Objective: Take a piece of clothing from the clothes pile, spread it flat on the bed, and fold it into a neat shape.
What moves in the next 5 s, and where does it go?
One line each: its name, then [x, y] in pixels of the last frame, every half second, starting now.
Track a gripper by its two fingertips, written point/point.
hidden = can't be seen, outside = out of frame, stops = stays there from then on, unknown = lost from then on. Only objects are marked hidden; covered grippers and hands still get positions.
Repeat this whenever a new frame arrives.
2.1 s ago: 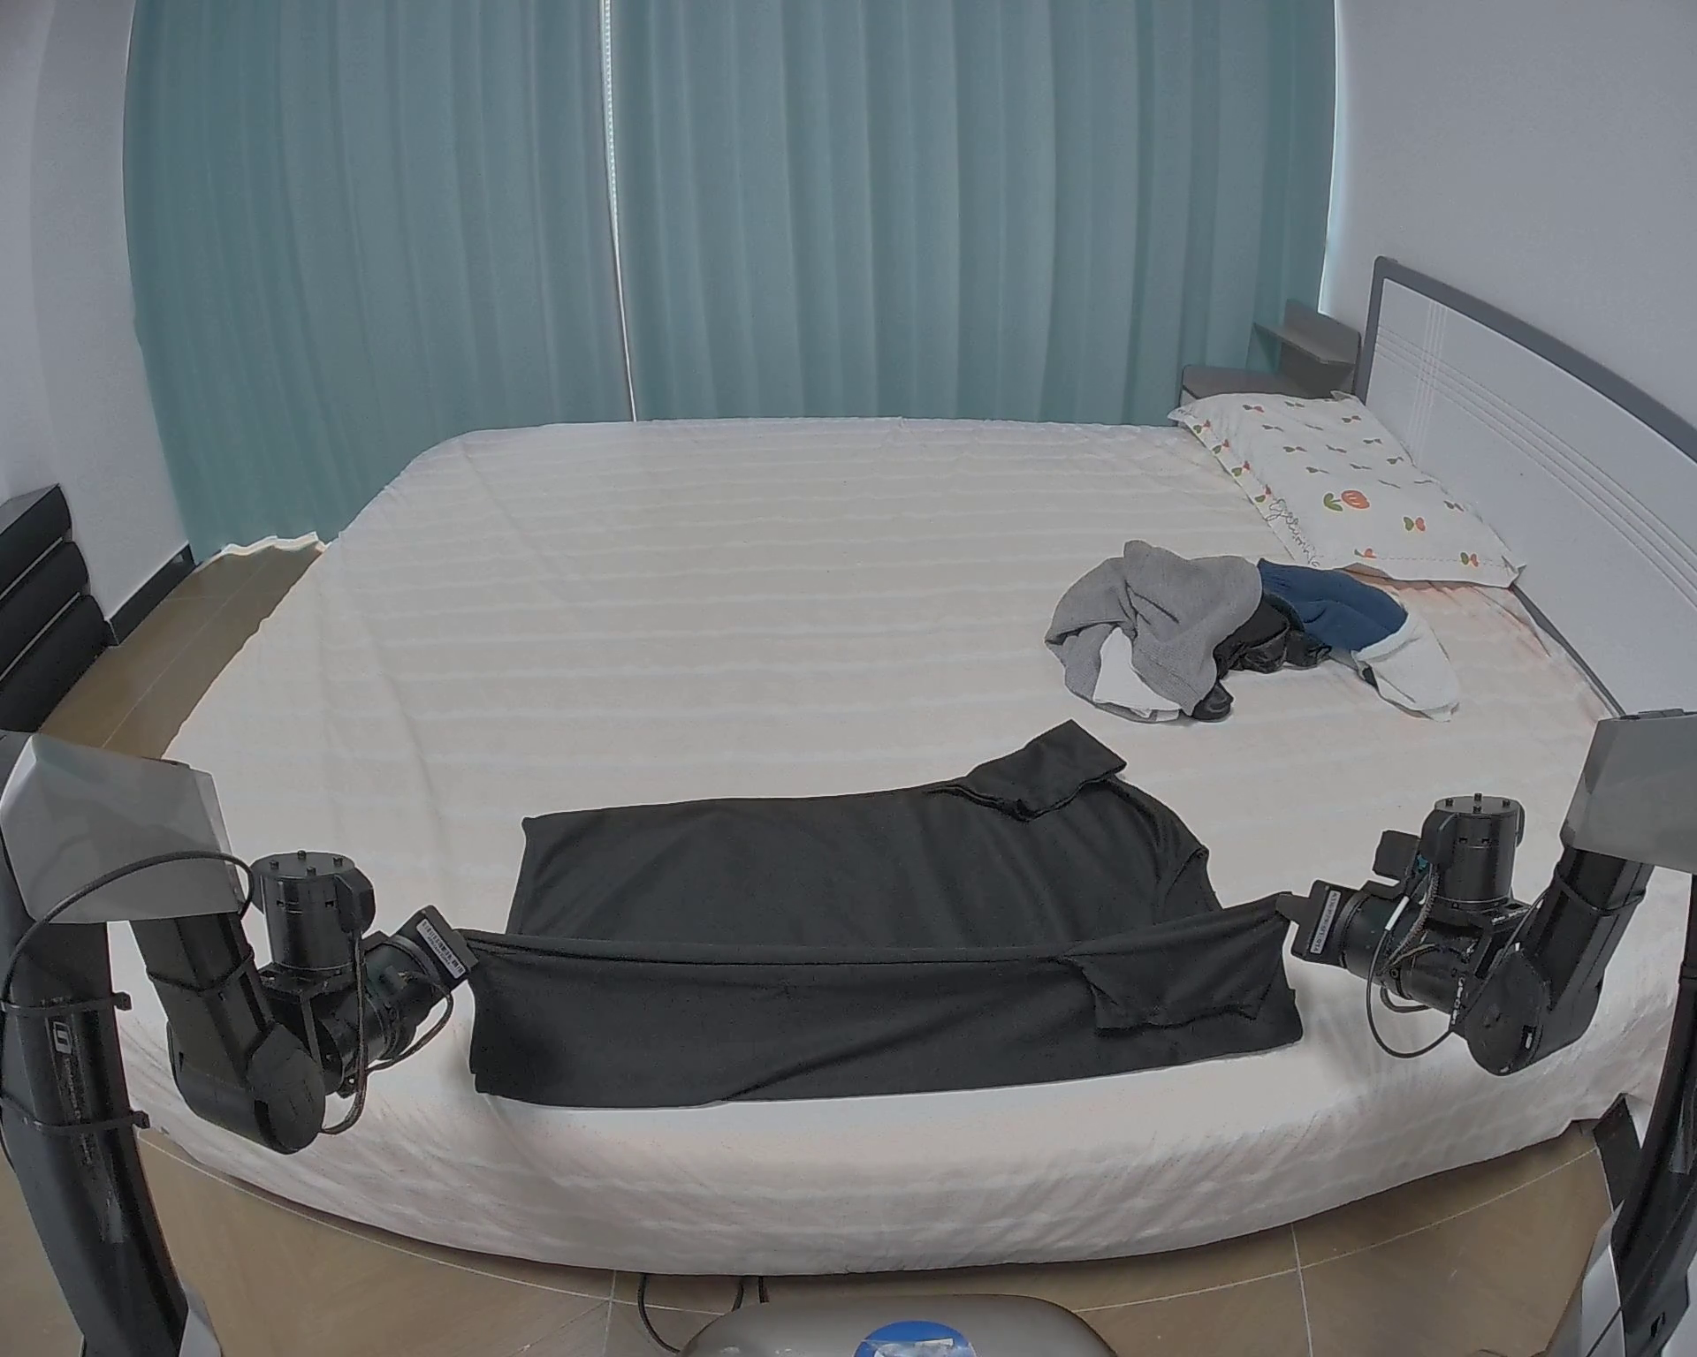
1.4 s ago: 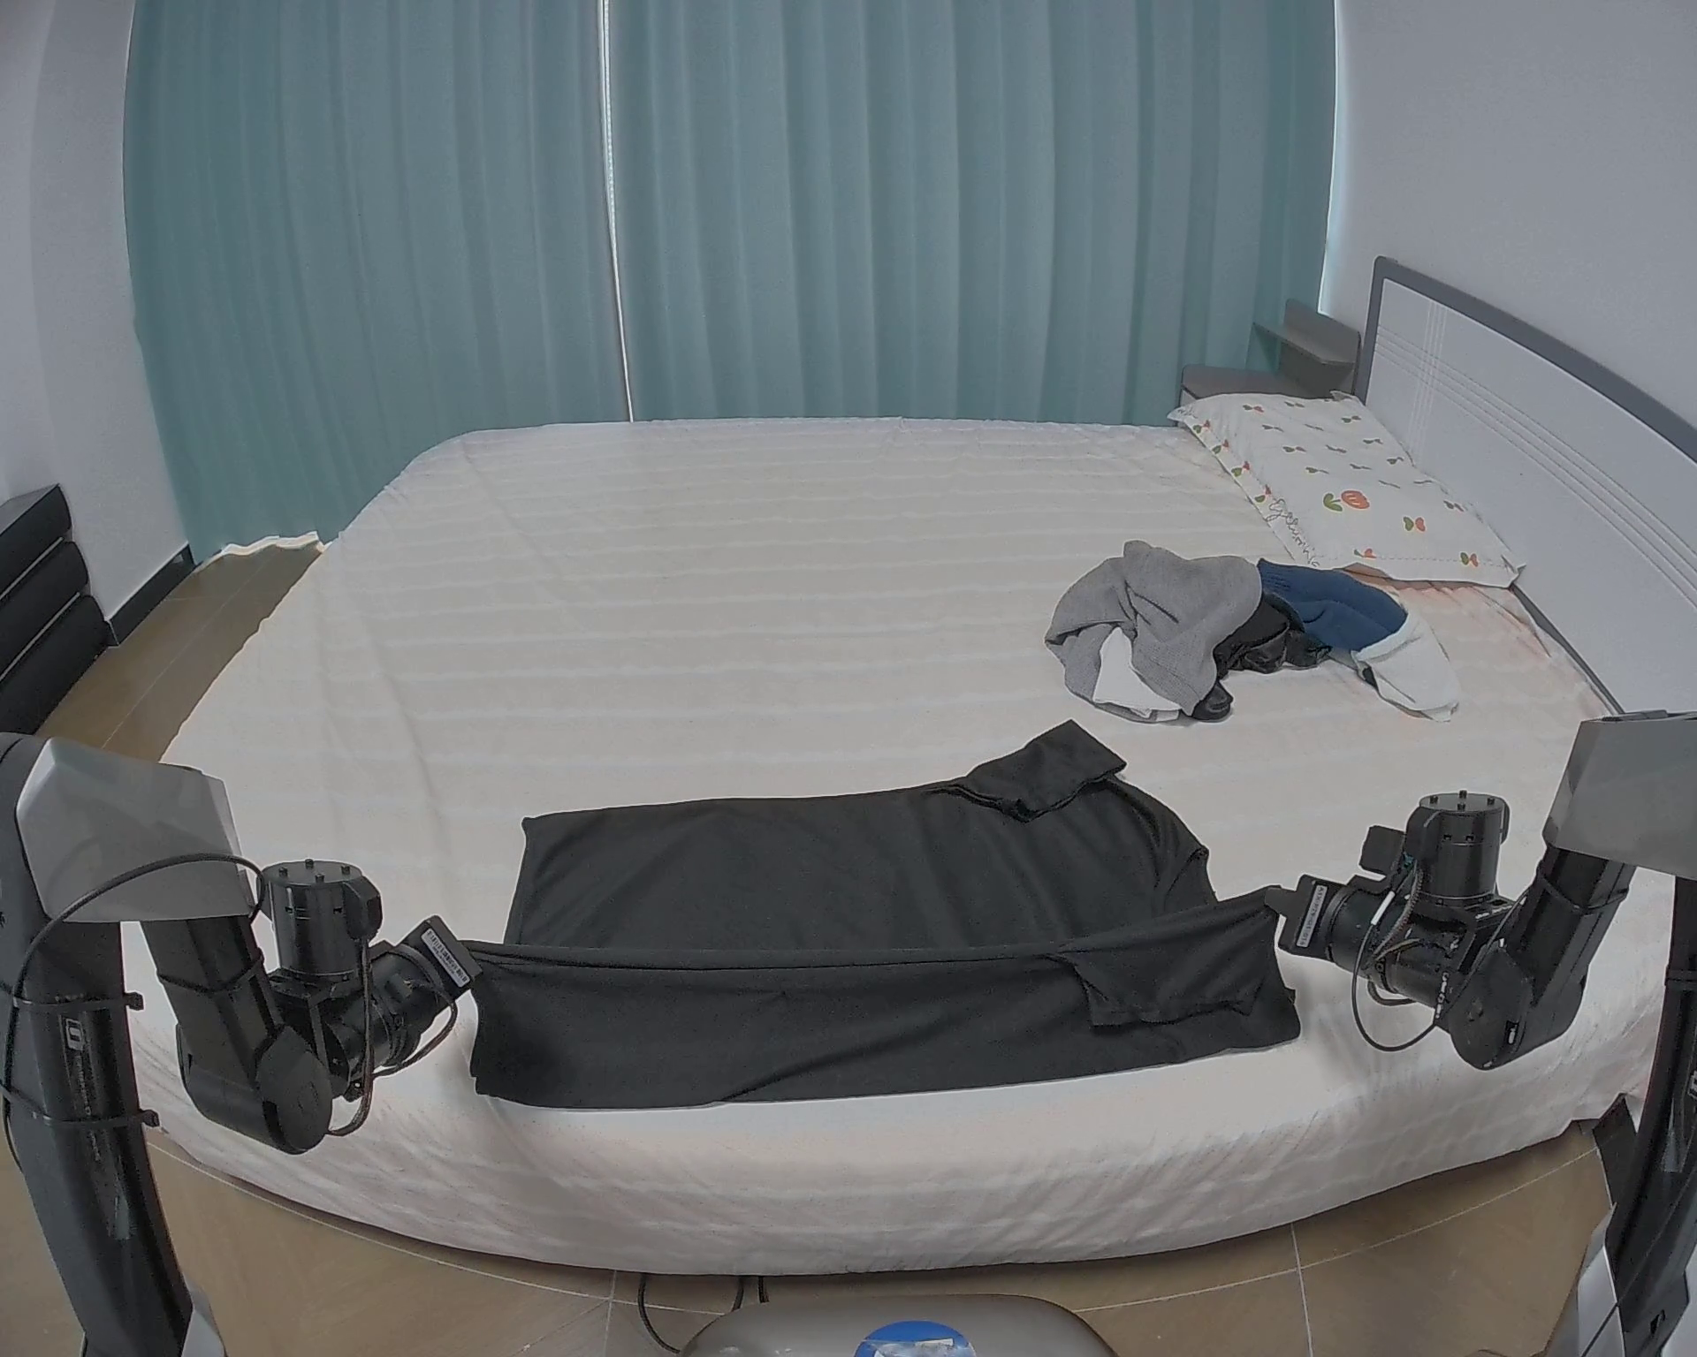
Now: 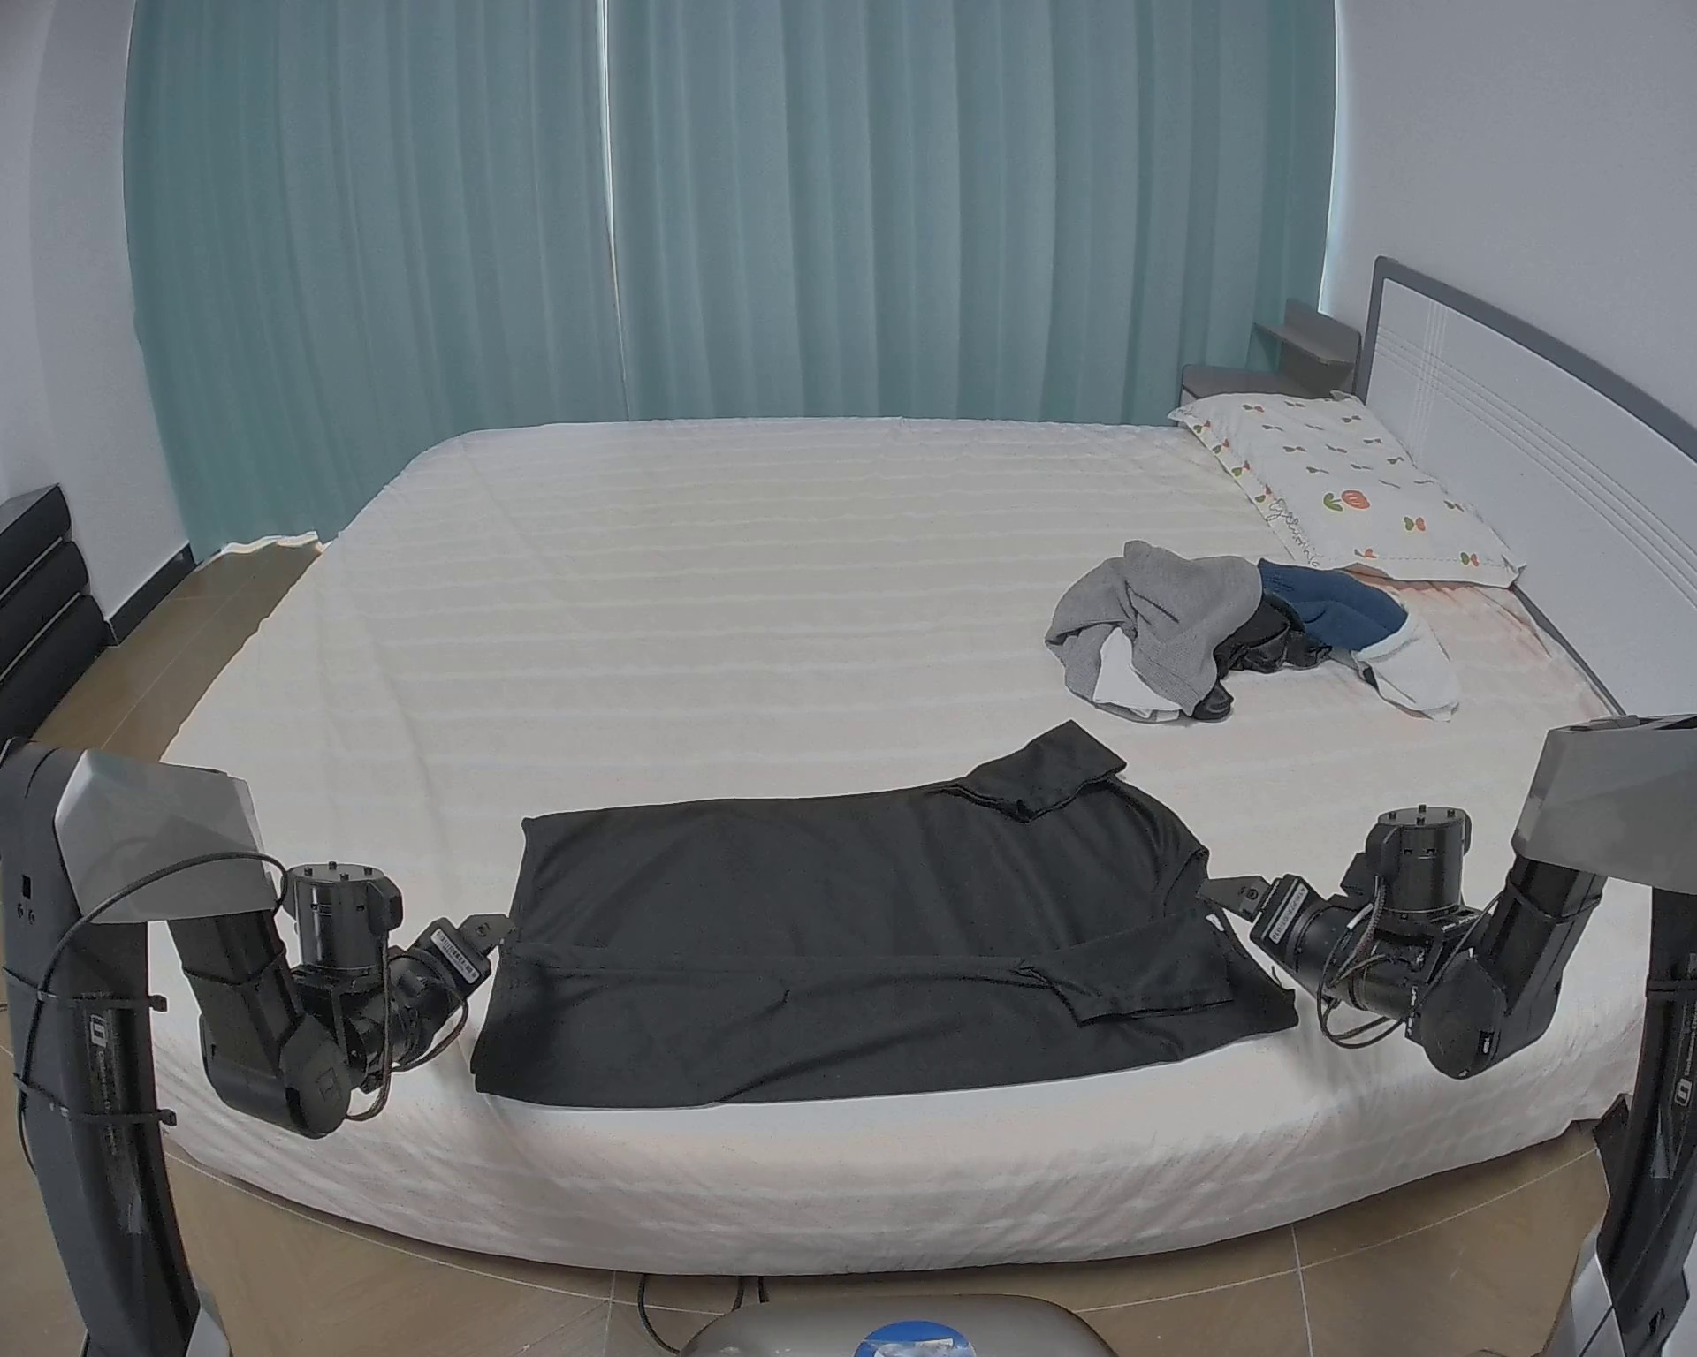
robot's left gripper: [437, 997]/[505, 925] [438, 1028]/[492, 940] [443, 1044]/[497, 958] stops
robot's right gripper: [1209, 877]/[1276, 936] [1160, 926]/[1219, 1005] [1142, 930]/[1203, 1006] [1131, 948]/[1199, 1018] [1137, 949]/[1187, 1002] [1170, 978]/[1174, 982] [1182, 966]/[1186, 970] [1194, 924]/[1197, 928] [1205, 906]/[1208, 911] [1171, 942]/[1231, 999] [1185, 931]/[1257, 1007]

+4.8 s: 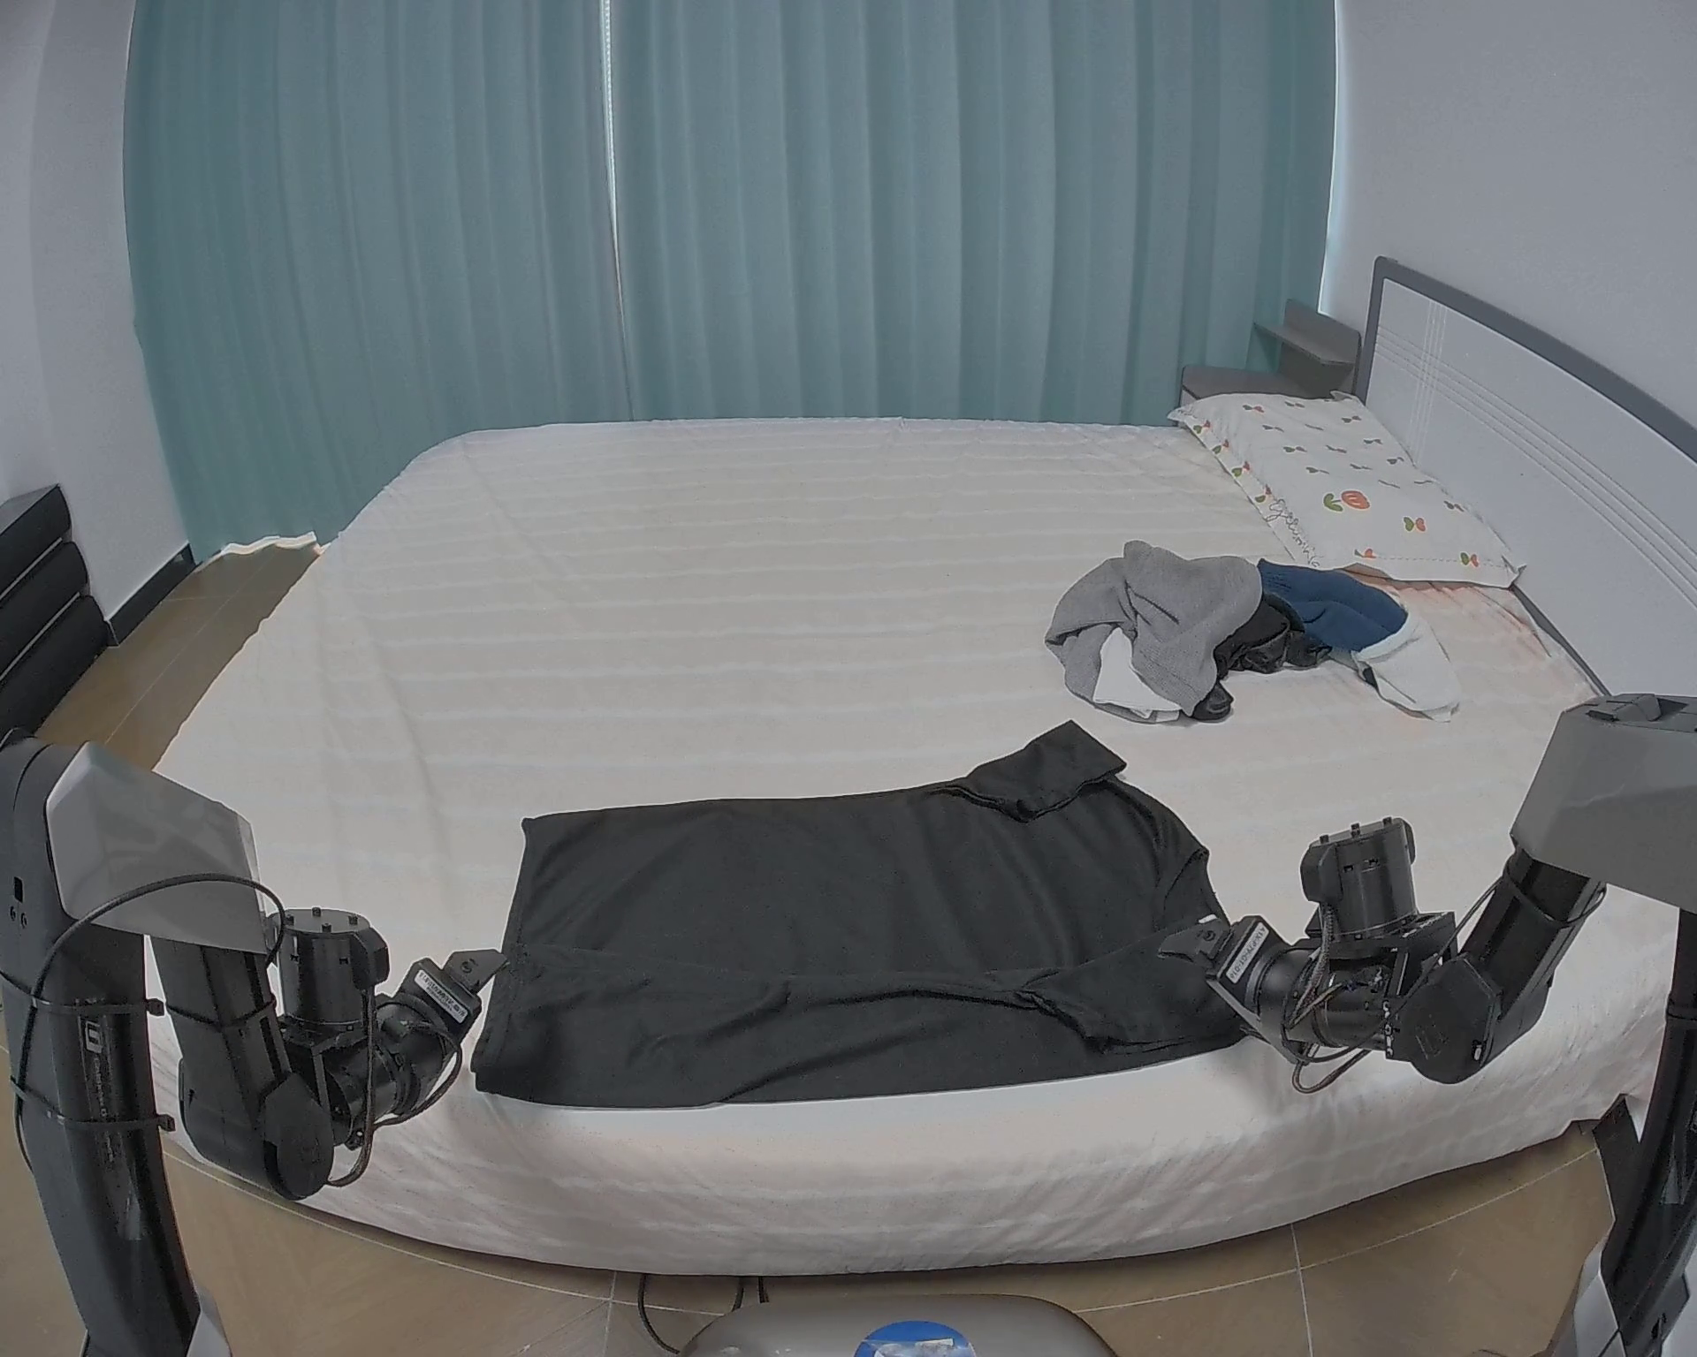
black T-shirt: [883, 938] [862, 968] [846, 996] [846, 1012] [852, 1014] [871, 1022] [886, 1028] stops
robot's left gripper: [444, 1047]/[499, 962] [440, 1028]/[485, 936] [438, 1026]/[490, 939] [427, 1026]/[481, 941] [421, 1040]/[476, 955] [460, 1041]/[527, 974] [476, 1050]/[562, 1011] [471, 1039]/[558, 1000] [487, 1040]/[493, 1038] [474, 1041]/[480, 1038] [473, 1046]/[479, 1043]
robot's right gripper: [1173, 936]/[1247, 1010] [1188, 938]/[1260, 1013] [1186, 948]/[1259, 1021] [1187, 953]/[1260, 1025] [1190, 953]/[1263, 1026] [1191, 960]/[1266, 1028] [1209, 959]/[1280, 1015] [1195, 982]/[1269, 1035] [1195, 978]/[1271, 1027] [1191, 976]/[1267, 1007] [1173, 975]/[1242, 997]

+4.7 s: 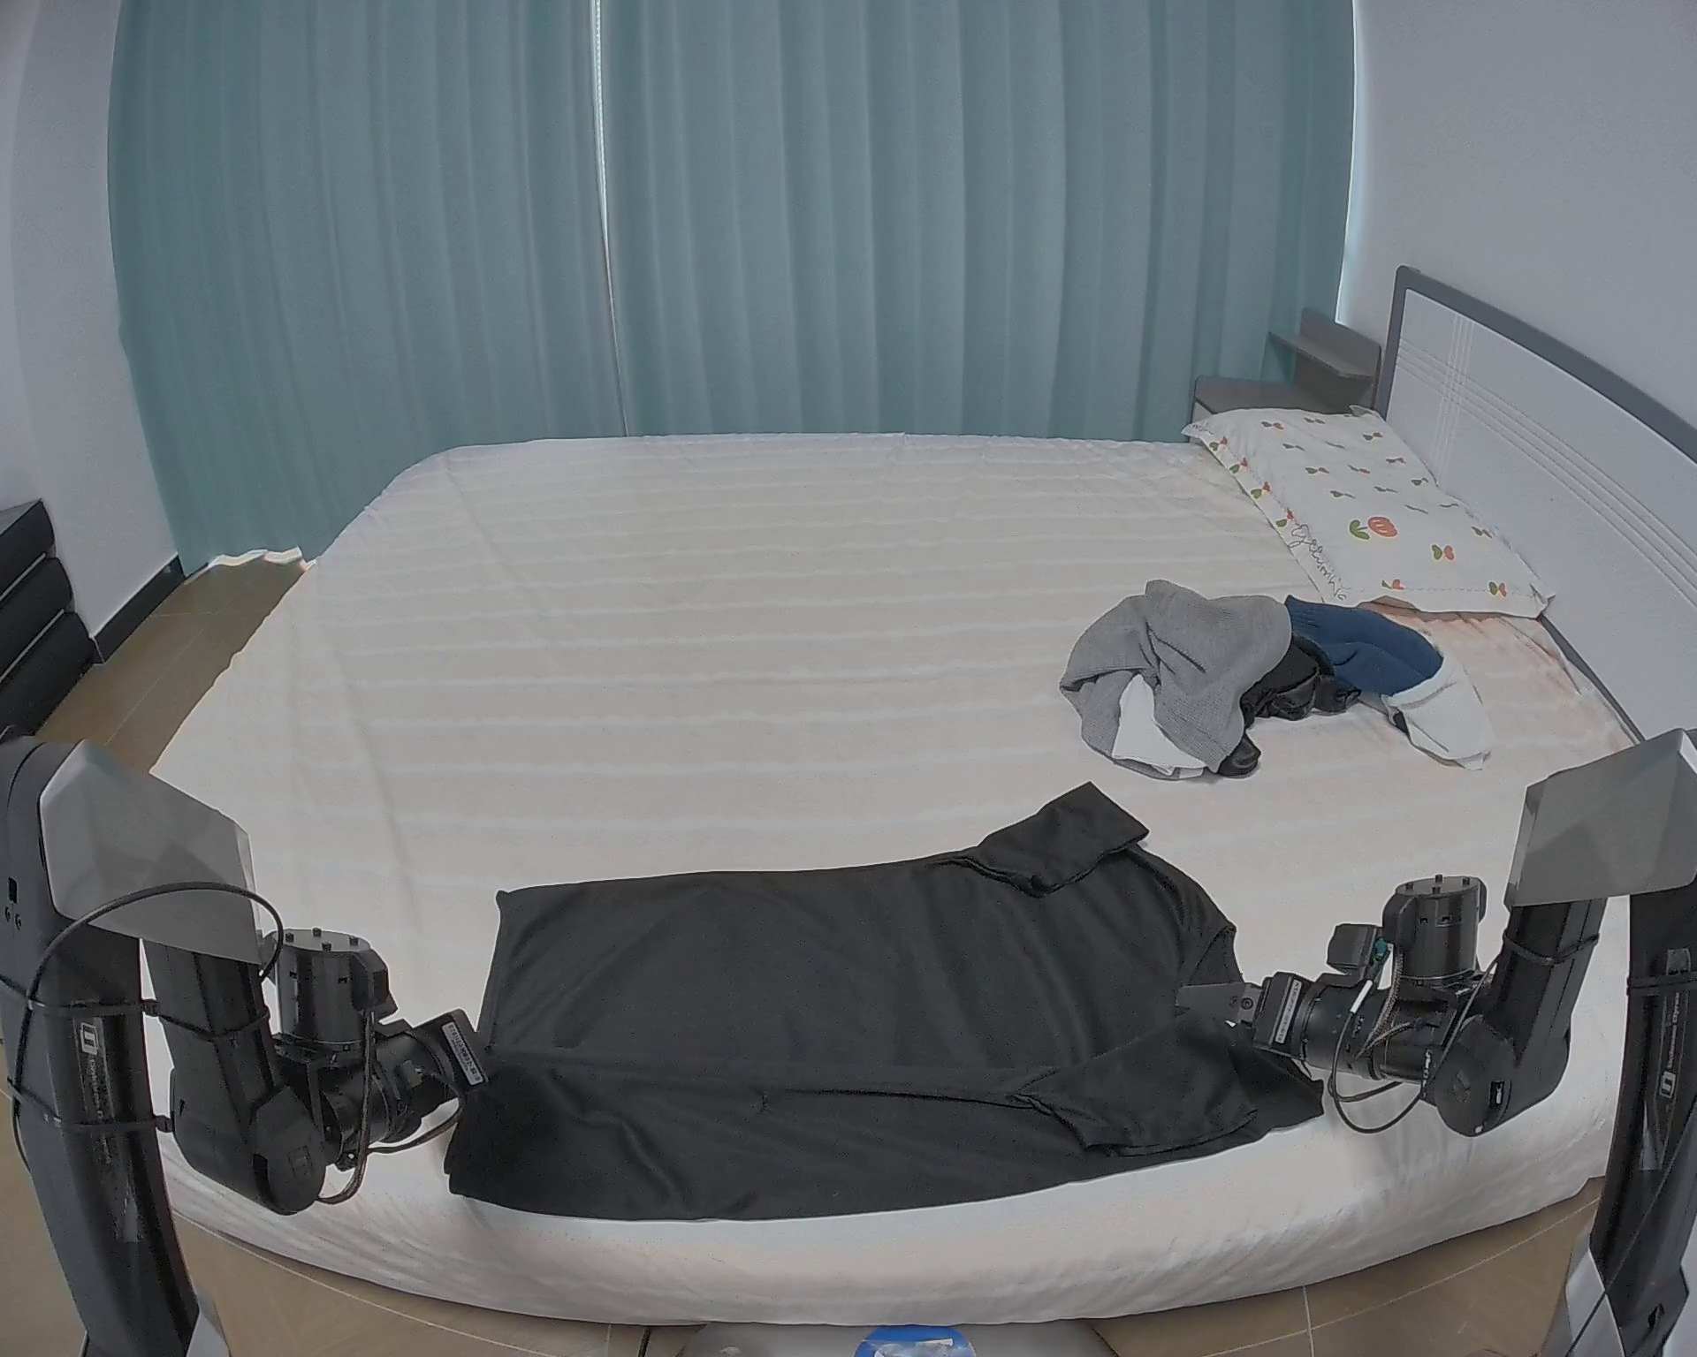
robot's left gripper: [473, 1043]/[479, 1040] [473, 1047]/[479, 1044] [474, 1047]/[480, 1044] [471, 1045]/[477, 1043] [441, 1054]/[448, 1053] [408, 1071]/[415, 1071] [398, 1096]/[406, 1098] [397, 1123]/[405, 1124] [407, 1097]/[414, 1098] [438, 1073]/[445, 1073] [463, 1087]/[470, 1087]
robot's right gripper: [1185, 982]/[1254, 1008] [1167, 980]/[1234, 1000] [1176, 994]/[1219, 1006] [1227, 992]/[1231, 993] [1279, 971]/[1282, 972] [1310, 993]/[1313, 993] [1324, 1010]/[1328, 1008] [1332, 1057]/[1336, 1054] [1329, 1035]/[1332, 1033] [1297, 990]/[1301, 990] [1267, 987]/[1271, 987]

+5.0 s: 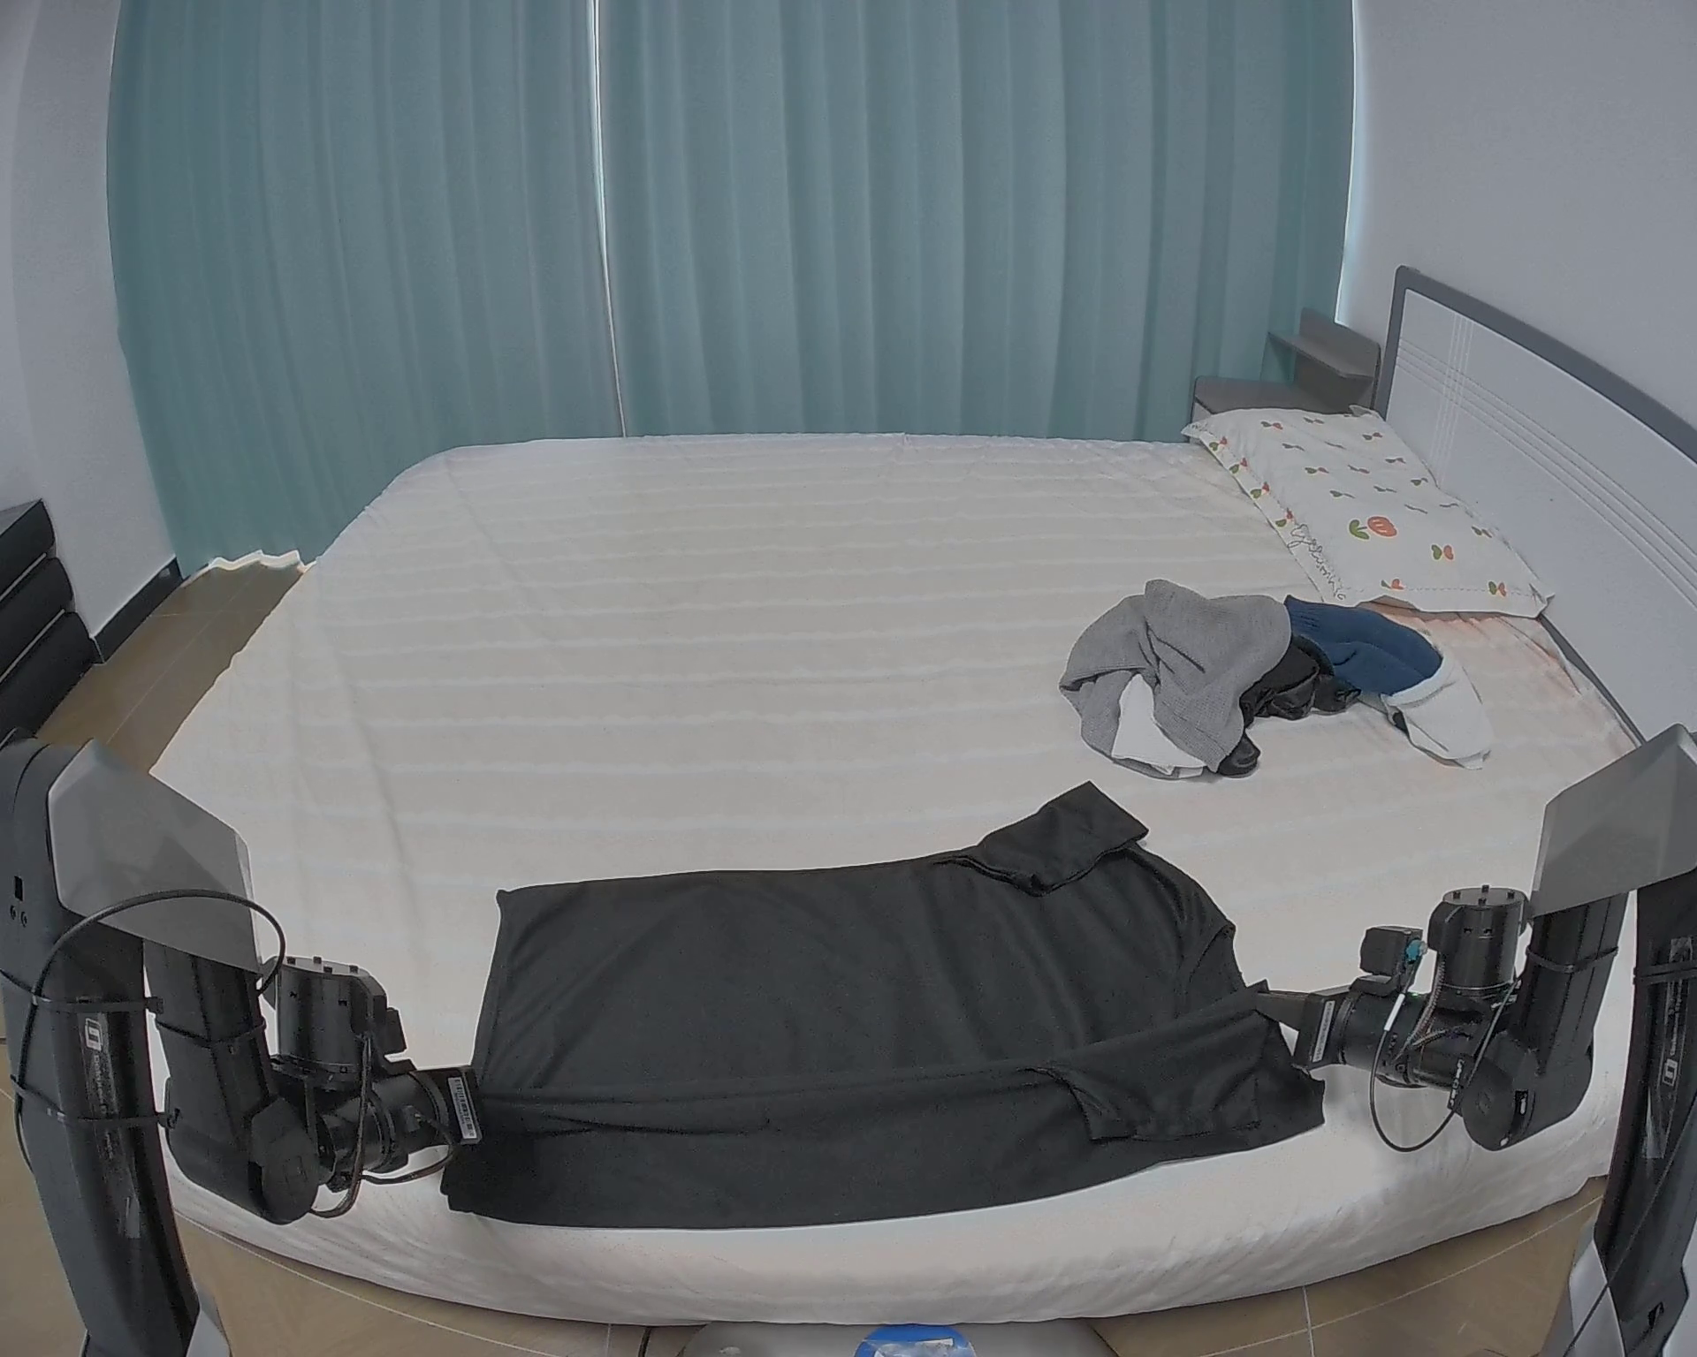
robot's left gripper: [463, 1087]/[470, 1087] [474, 1090]/[481, 1089] [475, 1091]/[487, 1089] [427, 1088]/[523, 1063] [416, 1043]/[494, 997] [419, 1048]/[496, 1001] [442, 1052]/[517, 997] [458, 1055]/[531, 997] [462, 1058]/[534, 998] [463, 1060]/[533, 999] [461, 1046]/[529, 981]
robot's right gripper: [1267, 987]/[1271, 987] [1246, 993]/[1250, 992] [1238, 998]/[1247, 998] [1211, 967]/[1281, 989] [1222, 930]/[1274, 980] [1218, 929]/[1269, 980] [1182, 883]/[1242, 935] [1086, 832]/[1158, 884] [1055, 821]/[1130, 870] [1034, 674]/[1098, 728] [1075, 708]/[1138, 763]

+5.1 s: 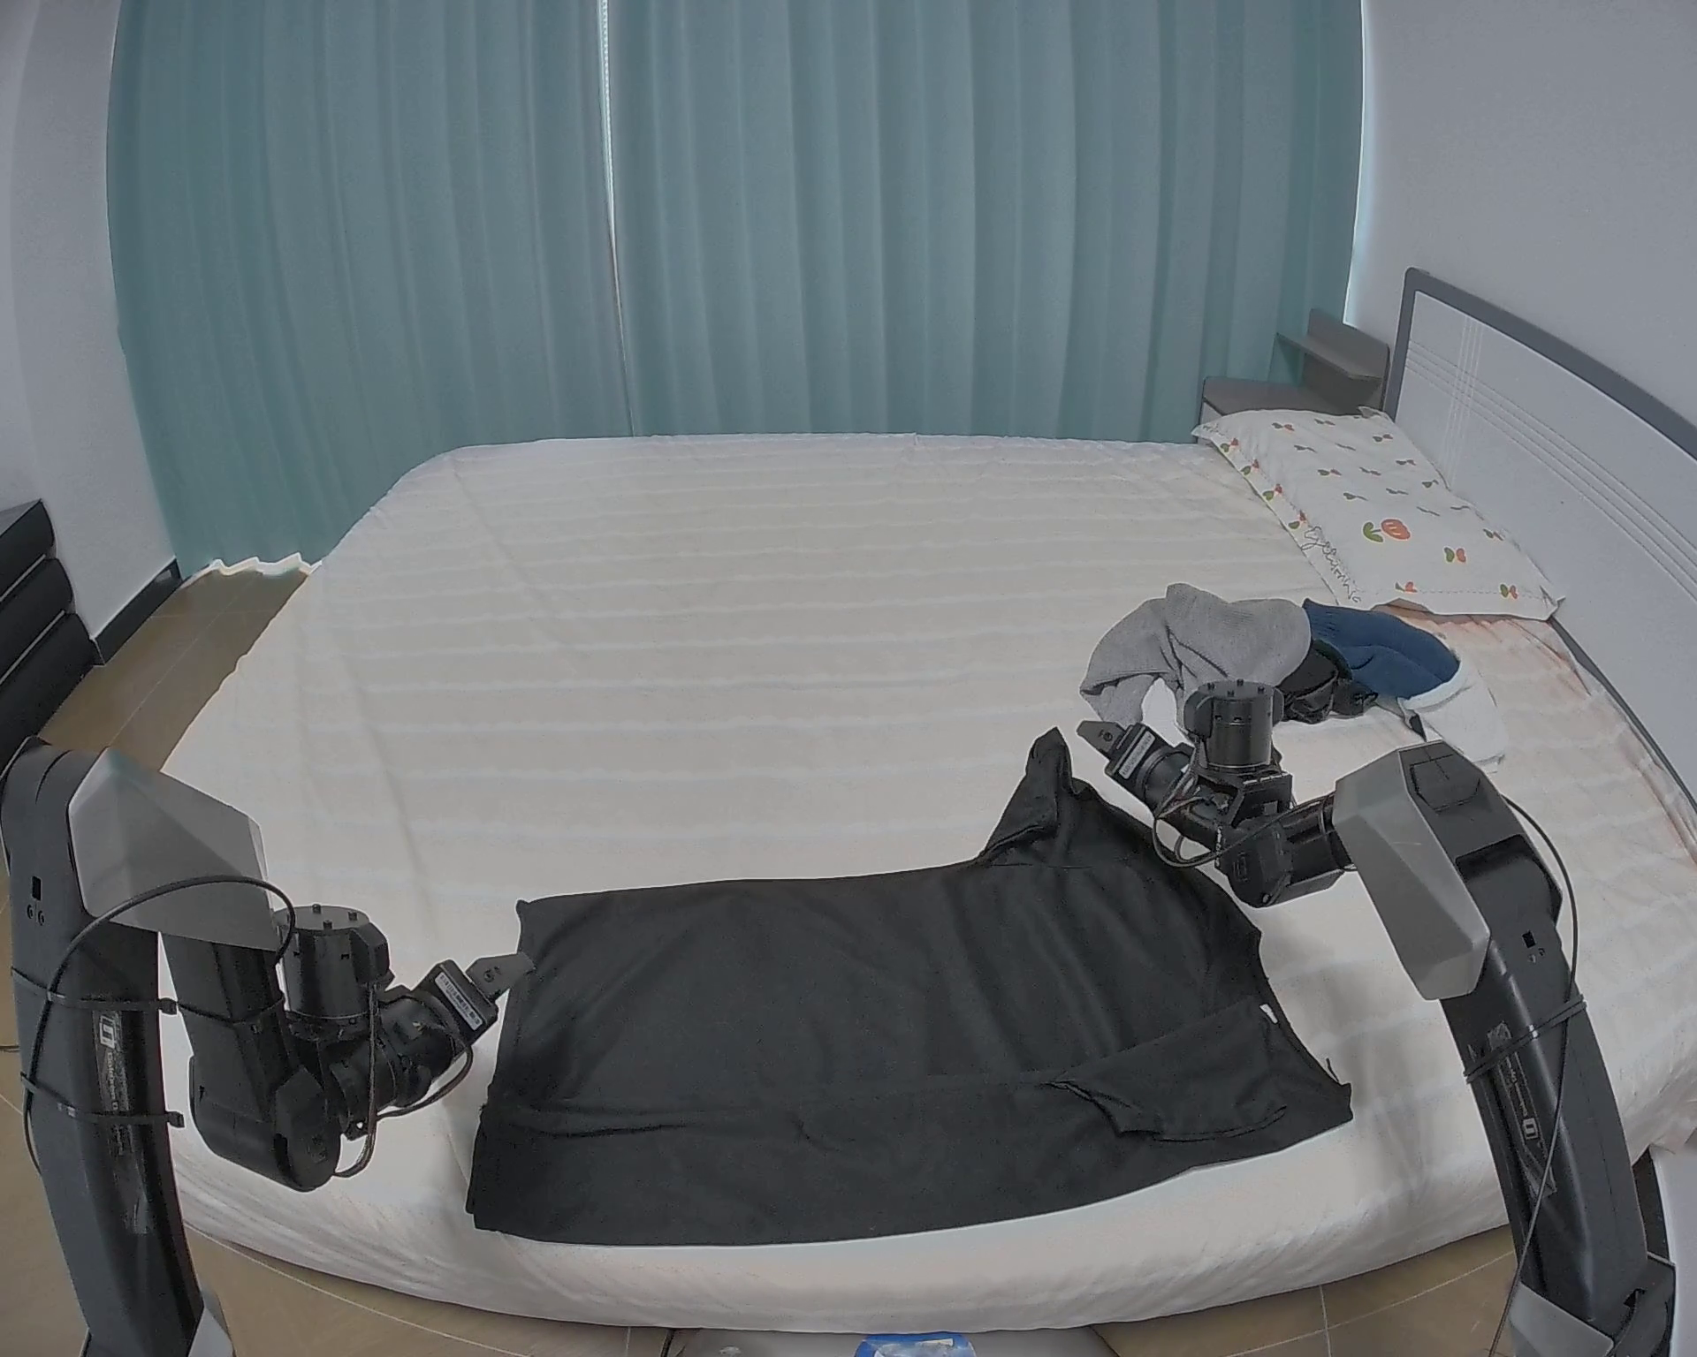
robot's left gripper: [457, 1032]/[524, 965] [444, 953]/[519, 887] [503, 912]/[584, 859] [516, 922]/[585, 877] [541, 872]/[545, 869] [539, 889]/[543, 885] [537, 895]/[541, 892] [535, 902]/[539, 898] [535, 902]/[539, 899] [535, 901]/[539, 897] [525, 888]/[528, 885]
robot's right gripper: [1088, 718]/[1152, 772] [1133, 774]/[1206, 813] [1142, 772]/[1215, 810] [1136, 770]/[1208, 806] [1099, 767]/[1173, 802] [1095, 788]/[1162, 816] [1142, 808]/[1146, 810] [1120, 800]/[1157, 813] [1109, 808]/[1154, 823] [1148, 807]/[1152, 809] [1187, 774]/[1191, 776]

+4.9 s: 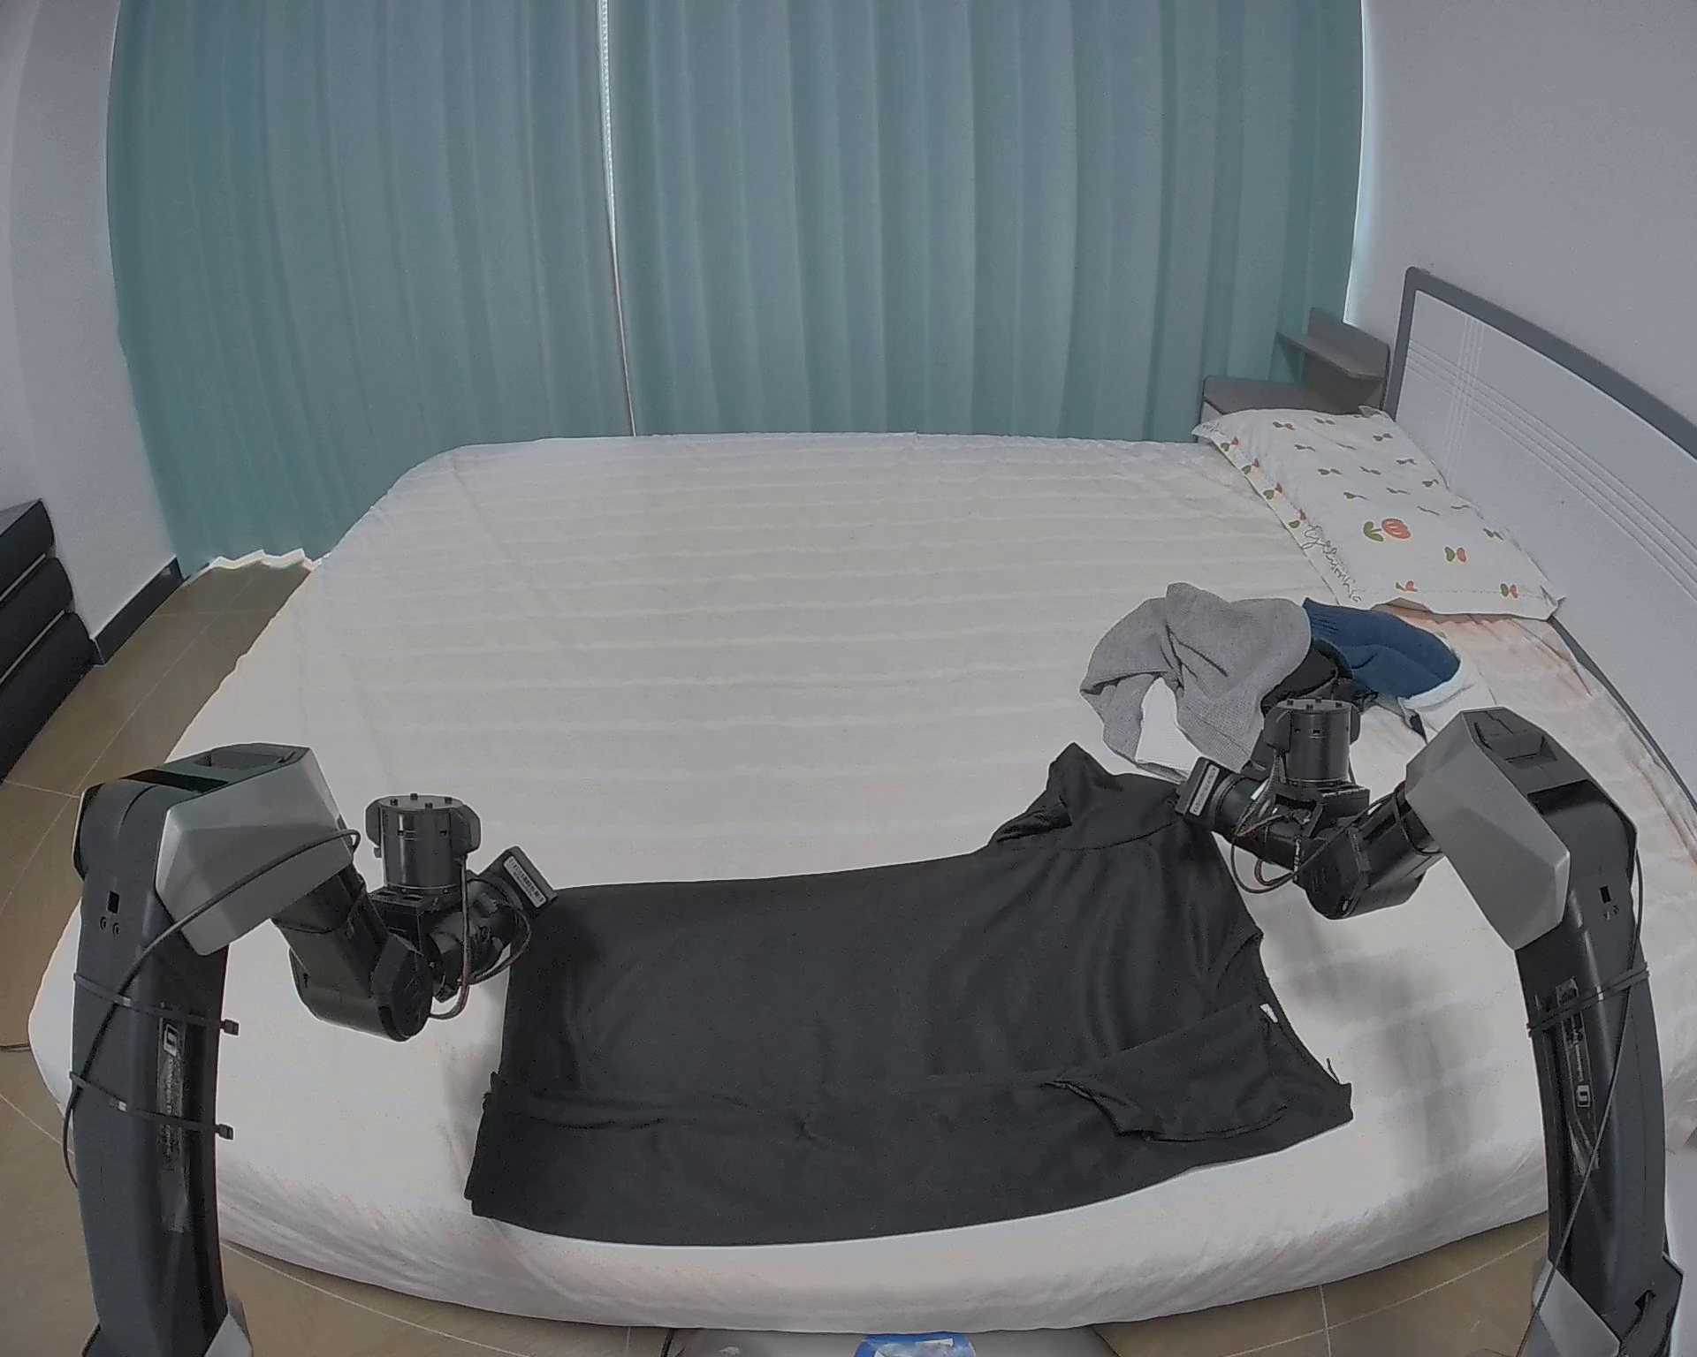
black T-shirt: [912, 1028] [908, 1025] [906, 1020] [904, 1020] [901, 1020] [901, 1034] [904, 1020] [901, 1010] [901, 1030] [910, 1067] [918, 1089]
robot's left gripper: [528, 891]/[531, 887] [508, 876]/[512, 872] [489, 862]/[493, 859] [481, 860]/[484, 856] [477, 856]/[481, 852] [476, 865]/[481, 861] [480, 864]/[484, 861] [478, 848]/[482, 845] [475, 867]/[479, 864] [465, 942]/[470, 941] [470, 1027]/[476, 1027]
robot's right gripper: [1185, 778]/[1189, 780] [1204, 759]/[1208, 762] [1215, 768]/[1218, 771] [1208, 757]/[1211, 759] [1218, 761]/[1221, 763] [1220, 811]/[1223, 813] [1255, 785]/[1258, 788] [1257, 769]/[1260, 772] [1256, 799]/[1260, 801] [1270, 873]/[1273, 875] [1281, 971]/[1285, 973]

